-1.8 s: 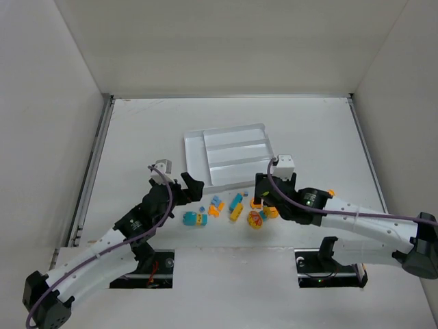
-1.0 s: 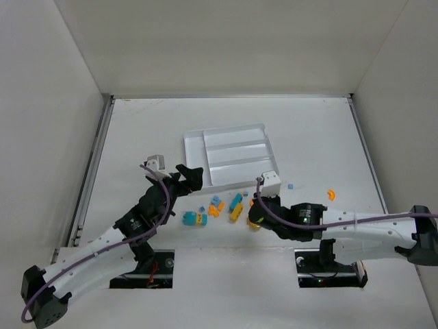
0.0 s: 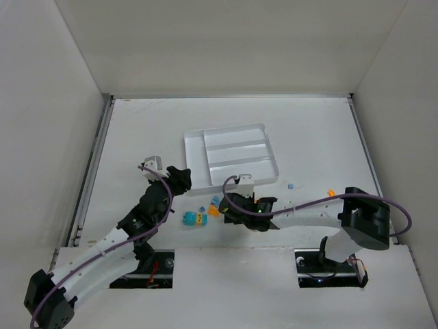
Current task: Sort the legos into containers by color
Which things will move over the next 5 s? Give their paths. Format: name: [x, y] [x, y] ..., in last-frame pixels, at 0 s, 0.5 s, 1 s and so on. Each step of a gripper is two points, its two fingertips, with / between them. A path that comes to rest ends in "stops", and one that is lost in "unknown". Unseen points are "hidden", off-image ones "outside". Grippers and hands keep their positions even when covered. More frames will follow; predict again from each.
long yellow brick: hidden hidden hidden [236, 190] [235, 191] [234, 191] [234, 190] [240, 180] [243, 156] [232, 134] [227, 139]
long teal brick: hidden hidden hidden [229, 185] [228, 188] [227, 187] [227, 186] [218, 187] [210, 189] [206, 190] [203, 191]
robot's left gripper: [177, 171]/[188, 169] [177, 171]/[190, 168] [197, 176]/[210, 172] [218, 187]/[231, 184] [220, 178]/[231, 175] [223, 176]/[231, 173] [225, 175]/[231, 173] [222, 174]/[227, 172] [209, 178]/[214, 177] [202, 178]/[207, 176] [200, 181]/[205, 179]
robot's right gripper: [226, 213]/[239, 212] [235, 214]/[240, 214] [234, 202]/[240, 202] [231, 198]/[236, 197] [232, 200]/[237, 199] [231, 200]/[235, 199] [230, 198]/[235, 197] [233, 194]/[237, 194] [243, 163]/[247, 163] [228, 138]/[232, 139] [228, 141]/[232, 142]

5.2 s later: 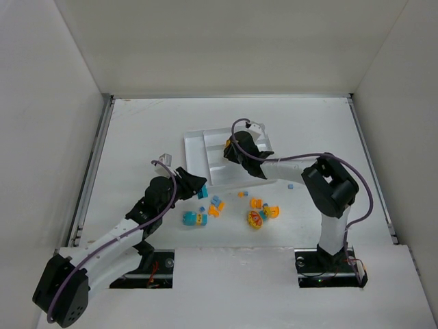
long teal brick: [203, 191] [208, 189] [221, 181] [232, 175] [236, 174] stops
yellow oval brick with orange print: [255, 219] [255, 219] [255, 219] [255, 219] [255, 219] [255, 219] [254, 218] [250, 212] [241, 201] [233, 190] [229, 190]
small square teal brick: [263, 215] [263, 215] [263, 215] [263, 215] [263, 215] [263, 215] hidden hidden hidden [241, 189] [238, 191]
robot's left gripper: [199, 181]/[205, 178] [200, 181]/[206, 179] [221, 168]/[227, 166] [226, 161]/[233, 160] [222, 163]/[232, 162] [217, 165]/[226, 164] [225, 185]/[234, 185] [225, 193]/[238, 193] [230, 198]/[243, 197] [233, 193]/[241, 192] [231, 192]/[236, 191]
robot's right gripper: [227, 150]/[231, 152] [225, 152]/[235, 156] [253, 152]/[255, 153] [253, 176]/[259, 177] [252, 183]/[265, 184] [261, 202]/[277, 202] [263, 210]/[273, 210] [263, 206]/[269, 206] [252, 190]/[257, 190] [244, 185]/[248, 186] [242, 186]/[246, 187]

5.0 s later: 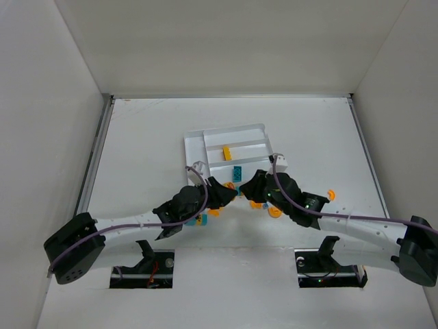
yellow oval brick with orange print: [229, 190] [215, 186] [215, 187] [218, 187] [219, 190] [221, 195] [223, 197] [220, 196] [213, 192] hidden hidden
small square teal brick: [237, 191] [223, 186] [223, 188] [225, 188] [228, 191] [230, 196] [232, 197] [237, 192] [243, 179] hidden hidden
curved yellow brick: hidden [250, 166] [244, 153] stops
robot's left gripper: [231, 192]/[236, 191] [217, 187]/[222, 186] [216, 189]/[221, 187] [220, 188]/[224, 185] [225, 194]/[227, 190] [229, 199]/[230, 194] [231, 202]/[232, 197] [228, 200]/[229, 195] [217, 193]/[219, 189] [217, 183]/[222, 181] [221, 173]/[227, 172]
robot's right gripper: [242, 186]/[246, 187] [251, 160]/[256, 161] [244, 149]/[248, 151] [245, 151]/[256, 151] [233, 206]/[242, 188] [230, 213]/[235, 197] [228, 207]/[231, 198] [230, 203]/[233, 195] [238, 184]/[244, 179] [250, 162]/[258, 161] [251, 164]/[264, 163]

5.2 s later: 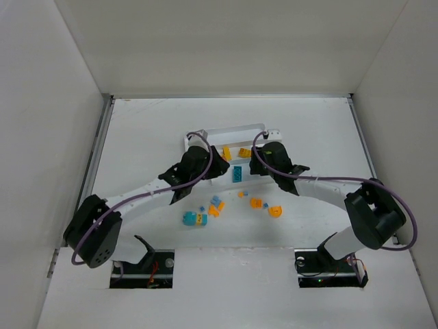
rounded teal brick: [190, 219] [190, 219] [190, 219] [190, 219] hidden hidden hidden hidden [201, 171] [206, 164] [212, 163]
small yellow brick with face print: [199, 219] [199, 219] [199, 219] [199, 219] hidden hidden hidden hidden [205, 180] [206, 173] [211, 172]
small teal brick: [205, 219] [205, 219] [205, 219] [205, 219] hidden hidden hidden hidden [205, 186] [207, 180] [211, 178]
robot's left gripper: [221, 166]/[228, 164] [214, 156]/[221, 154] [212, 154]/[223, 152] [211, 146]/[216, 145] [182, 170]/[187, 168] [164, 179]/[169, 176] [160, 183]/[164, 179] [163, 184]/[167, 180] [172, 186]/[177, 183] [196, 188]/[204, 186] [199, 183]/[209, 182]
robot's right gripper: [251, 164]/[264, 163] [252, 173]/[265, 171] [240, 189]/[256, 184] [232, 195]/[237, 193] [198, 231]/[211, 215] [189, 224]/[199, 205] [187, 229]/[193, 215] [187, 216]/[191, 210] [198, 176]/[205, 173] [202, 167]/[209, 167] [209, 165]/[216, 167]

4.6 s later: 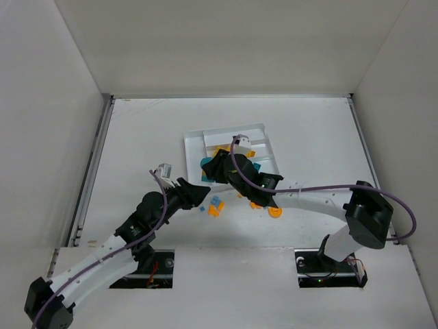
rounded teal brick: [207, 164] [213, 163] [215, 164] [217, 166] [220, 163] [222, 163] [237, 155] [247, 155] [239, 165] [226, 174] [227, 176]
small yellow brick with face print: [207, 173] [212, 172] [213, 172] [214, 174] [219, 172] [220, 172] [221, 173] [220, 175] [213, 176] [207, 176] [211, 178]
small teal brick: [207, 179] [212, 178] [213, 178] [216, 180] [220, 178] [220, 177] [220, 178] [218, 180] [212, 181] [205, 181] [209, 184]
robot's left gripper: [200, 188]/[208, 187] [199, 181]/[209, 181] [206, 179]/[217, 179] [212, 175]/[219, 176] [213, 174]/[223, 176] [217, 176]/[224, 177] [218, 178]/[224, 179] [216, 179]/[222, 181] [204, 182]/[211, 182] [201, 182]/[207, 182] [206, 184]/[212, 185]
robot's right gripper: [204, 166]/[211, 167] [210, 165]/[216, 167] [212, 166]/[218, 168] [213, 168]/[218, 171] [218, 165]/[223, 168] [219, 163]/[224, 166] [232, 158]/[236, 161] [245, 154]/[250, 157] [235, 167]/[241, 170] [223, 167]/[234, 171] [223, 165]/[236, 167]

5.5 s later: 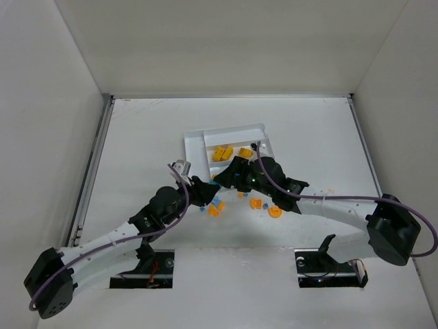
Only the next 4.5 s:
small yellow brick with face print: [216, 178] [218, 178] hidden hidden hidden hidden [259, 152] stops
small teal brick: [214, 184] [216, 185] [216, 182] [216, 183] hidden hidden hidden [250, 175] stops
robot's left gripper: [212, 183]/[218, 185] [213, 183]/[220, 185] [214, 181]/[220, 183] [212, 182]/[218, 183] [223, 176]/[230, 177] [238, 170]/[246, 171] [245, 170]/[254, 172] [239, 163]/[247, 165] [196, 188]/[201, 188] [190, 193]/[196, 193]
robot's right gripper: [215, 178]/[227, 181] [215, 179]/[221, 180] [225, 165]/[230, 167] [247, 152]/[253, 155] [260, 138]/[267, 141] [269, 146]/[277, 150] [270, 163]/[279, 166] [255, 190]/[256, 190] [219, 204]/[229, 201] [219, 203]/[228, 201]

